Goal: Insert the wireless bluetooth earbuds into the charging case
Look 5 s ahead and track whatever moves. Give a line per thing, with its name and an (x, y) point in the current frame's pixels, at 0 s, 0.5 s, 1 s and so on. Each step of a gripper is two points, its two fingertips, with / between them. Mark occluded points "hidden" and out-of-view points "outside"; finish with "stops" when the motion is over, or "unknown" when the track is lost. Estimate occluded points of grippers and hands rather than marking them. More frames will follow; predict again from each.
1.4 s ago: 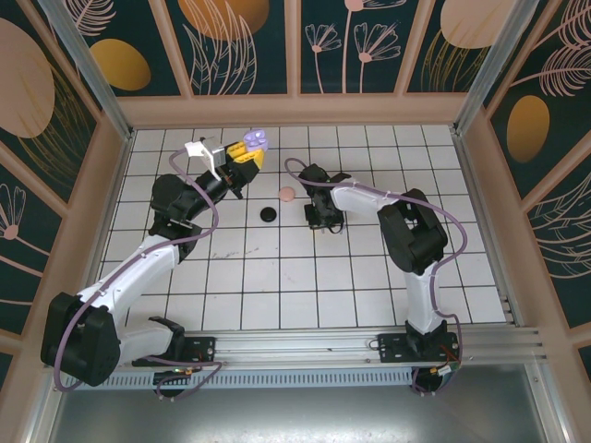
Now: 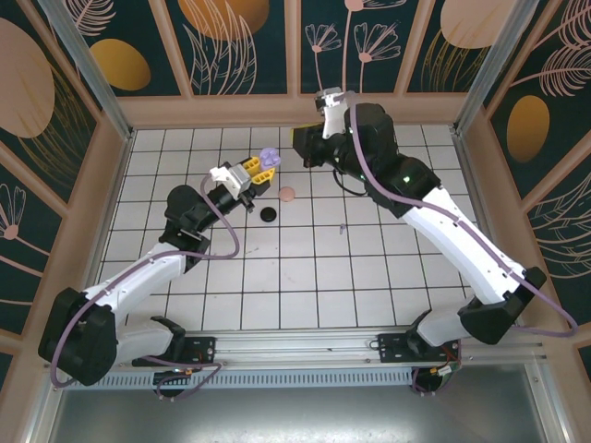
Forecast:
robot's right gripper: (294, 131)/(298, 130) (276, 145)/(279, 143) (270, 149)/(273, 148) (271, 148)/(274, 147) (268, 154)/(270, 153) (260, 158)/(279, 146) (335, 126)/(357, 128) (342, 207)/(359, 212) (343, 224)/(355, 228) (337, 220)/(348, 224) (338, 223)/(347, 226)

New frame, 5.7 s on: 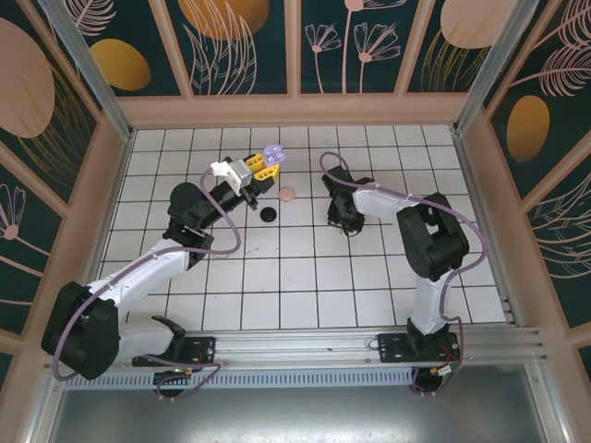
purple charging case: (273, 154) (273, 154) (276, 156) (280, 156) (280, 154) (280, 153) (280, 153) (281, 154) (281, 153) (281, 153) (290, 170)
purple earbud: (276, 158) (277, 158) (280, 160) (283, 159) (283, 157) (282, 157) (281, 157) hidden hidden (284, 157) (293, 173)
purple earbud: (342, 228) hidden hidden hidden hidden hidden hidden hidden hidden (288, 153) (296, 171)
robot's left gripper: (272, 159)/(277, 165) (273, 158)/(277, 164) (275, 160)/(280, 167) (279, 159)/(283, 165) (279, 157)/(283, 163) (279, 156)/(284, 162) (279, 156)/(284, 162) (279, 157)/(284, 163) (279, 156)/(284, 162) (279, 156)/(284, 162) (287, 175)/(291, 181)
robot's right gripper: (341, 224)/(345, 226) (337, 190)/(341, 192) (320, 133)/(325, 135) (295, 130)/(300, 131) (290, 141)/(295, 141) (287, 141)/(291, 141) (285, 143)/(289, 143) (282, 151)/(286, 150) (280, 148)/(299, 148) (317, 125)/(338, 128) (307, 141)/(325, 146)

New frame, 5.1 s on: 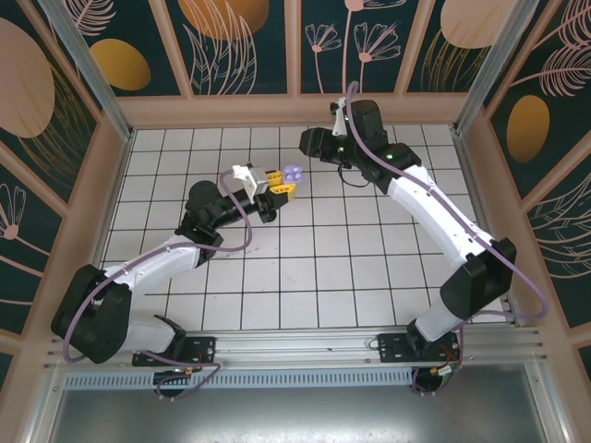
purple charging case: (292, 174) (301, 177) (304, 184) (304, 185) (302, 182) (296, 198) (303, 208) hidden hidden hidden (301, 216)
robot's left gripper: (291, 179)/(294, 184) (299, 181)/(302, 187) (305, 189)/(308, 195) (305, 183)/(308, 189) (299, 182)/(302, 187) (294, 199)/(298, 201) (302, 212)/(306, 212) (302, 219)/(306, 219) (299, 218)/(307, 218) (289, 216)/(304, 216) (278, 204)/(306, 206)
robot's right gripper: (303, 141)/(318, 145) (293, 156)/(300, 156) (294, 174)/(299, 174) (313, 171)/(320, 172) (352, 189)/(362, 193) (361, 199)/(372, 205) (362, 196)/(373, 202) (362, 195)/(373, 202) (362, 195)/(374, 202) (360, 194)/(376, 203) (360, 191)/(379, 202)

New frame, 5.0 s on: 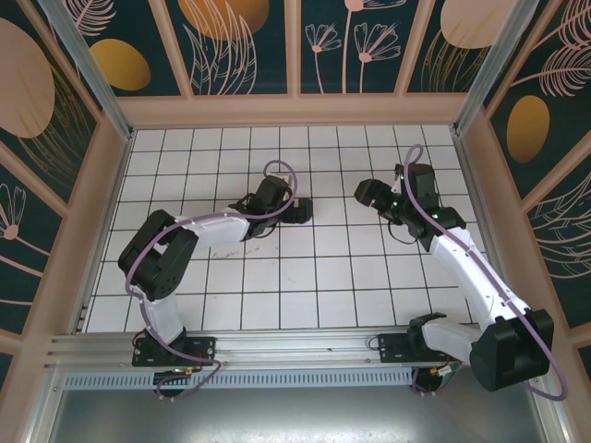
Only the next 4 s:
robot's left gripper: (278, 205)/(306, 206) (276, 173)/(306, 178) (231, 158)/(268, 167) (184, 175)/(226, 180) (165, 207)/(203, 207) (162, 212)/(197, 210) (163, 198)/(197, 199) stops
robot's right gripper: (360, 191)/(379, 202) (362, 182)/(387, 196) (390, 166)/(421, 182) (421, 170)/(453, 189) (424, 187)/(457, 201) (413, 198)/(445, 208) (405, 203)/(436, 210) (406, 199)/(437, 206) (404, 196)/(435, 203)

